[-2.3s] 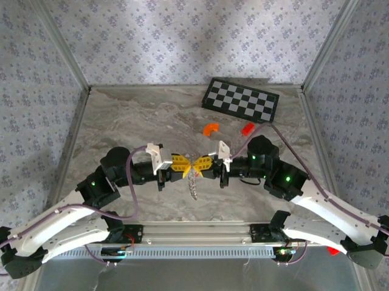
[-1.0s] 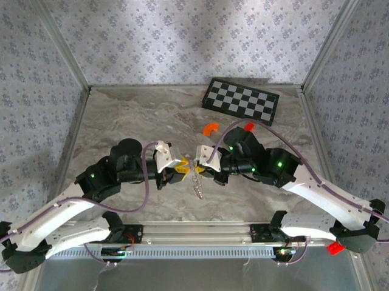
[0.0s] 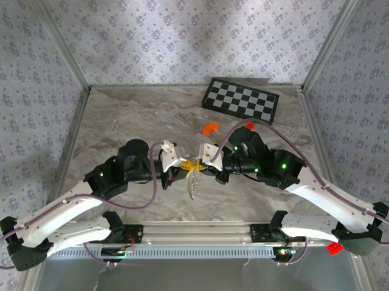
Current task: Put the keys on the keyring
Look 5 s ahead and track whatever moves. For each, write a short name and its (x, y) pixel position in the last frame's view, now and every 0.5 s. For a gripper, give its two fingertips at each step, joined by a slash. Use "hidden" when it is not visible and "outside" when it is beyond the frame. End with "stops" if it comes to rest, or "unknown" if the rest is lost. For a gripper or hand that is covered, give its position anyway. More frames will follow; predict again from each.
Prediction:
key with red tag: (197, 172) (194, 174) (196, 172) (196, 169) (197, 169) (198, 176) (198, 180) stops
robot's left gripper: (193, 166)/(193, 166) (189, 166)/(189, 166) (190, 166)/(190, 166) (191, 164)/(191, 164) (191, 159)/(191, 159) (191, 169)/(191, 169) (192, 173)/(192, 173) stops
robot's right gripper: (196, 167)/(196, 166) (196, 171)/(197, 164) (196, 169)/(196, 167) (197, 168)/(197, 168) (199, 174)/(201, 166) (200, 177)/(202, 168) (197, 178)/(197, 169) (196, 174)/(197, 170) stops

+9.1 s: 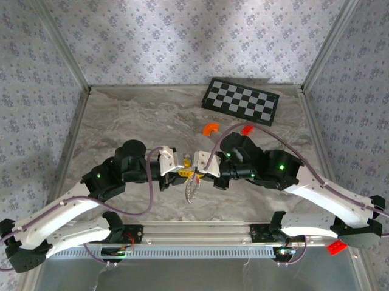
robot's left gripper: (191, 166)/(193, 172) (193, 169)/(193, 169) (193, 169)/(193, 169) (197, 171)/(197, 171) (194, 164)/(194, 168) (192, 164)/(193, 172) (196, 166)/(197, 171) (198, 169)/(198, 169) (200, 169)/(200, 169) (199, 169)/(199, 170) (197, 170)/(197, 175)

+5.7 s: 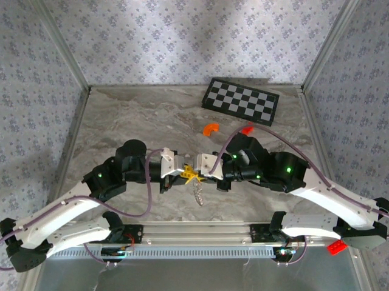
large metal keyring with small rings: (197, 181) (198, 184) (199, 185) (199, 184) (198, 182) (195, 180) (192, 180) (192, 180) (199, 185) (200, 189) (201, 192)
key with red tag: (199, 181) (201, 180) (204, 180) (205, 180) (204, 180) (203, 179) (203, 179) (203, 179) (204, 181) (203, 185) (203, 187)
robot's left gripper: (194, 173)/(194, 173) (199, 175)/(199, 175) (201, 173)/(201, 173) (201, 173)/(201, 173) (201, 172)/(201, 172) (201, 172)/(201, 172) (201, 173)/(201, 173) (201, 172)/(201, 172) (201, 174)/(201, 174) (201, 179)/(201, 179) (200, 181)/(200, 181)
robot's right gripper: (197, 175)/(197, 175) (200, 181)/(200, 176) (203, 180)/(203, 175) (206, 180)/(206, 174) (206, 176)/(206, 176) (204, 176)/(204, 176) (203, 177)/(203, 177) (203, 177)/(203, 175) (205, 176)/(206, 172) (206, 173)/(207, 169) (208, 184)/(209, 174)

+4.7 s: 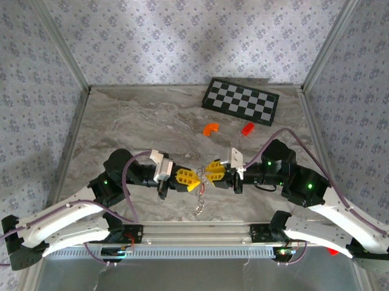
large metal keyring with small rings: (200, 190) (202, 193) (200, 192) (200, 190) (200, 187) (201, 185) (200, 184) (200, 184) (199, 182) (198, 183) (196, 184)
key with red tag: (202, 187) (203, 187) (203, 187) (203, 186) (203, 185) (204, 183) (203, 182) (202, 181) stops
robot's left gripper: (200, 180)/(200, 180) (199, 181)/(199, 181) (199, 180)/(199, 180) (199, 178)/(199, 178) (197, 172)/(197, 177) (192, 165)/(194, 173) (196, 165)/(197, 172) (196, 168)/(197, 174) (196, 169)/(197, 173) (196, 171)/(196, 171) (197, 175)/(197, 175)
robot's right gripper: (205, 176)/(206, 171) (213, 192)/(213, 176) (206, 189)/(206, 175) (201, 180)/(202, 175) (202, 174)/(202, 174) (202, 174)/(202, 174) (203, 175)/(203, 174) (202, 174)/(202, 174) (199, 174)/(199, 174) (198, 177)/(199, 170) (203, 179)/(204, 171)

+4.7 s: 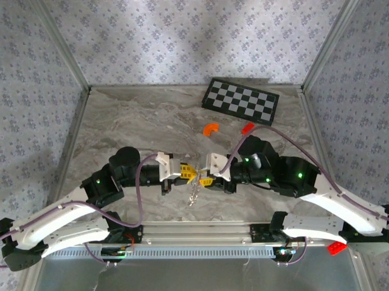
robot's right gripper: (201, 180)/(201, 172) (203, 179)/(204, 174) (204, 179)/(204, 179) (202, 179)/(202, 178) (205, 186)/(206, 174) (204, 188)/(205, 176) (200, 185)/(200, 177) (200, 179)/(200, 179) (205, 176)/(205, 176) (205, 173)/(205, 173) (204, 172)/(204, 171)

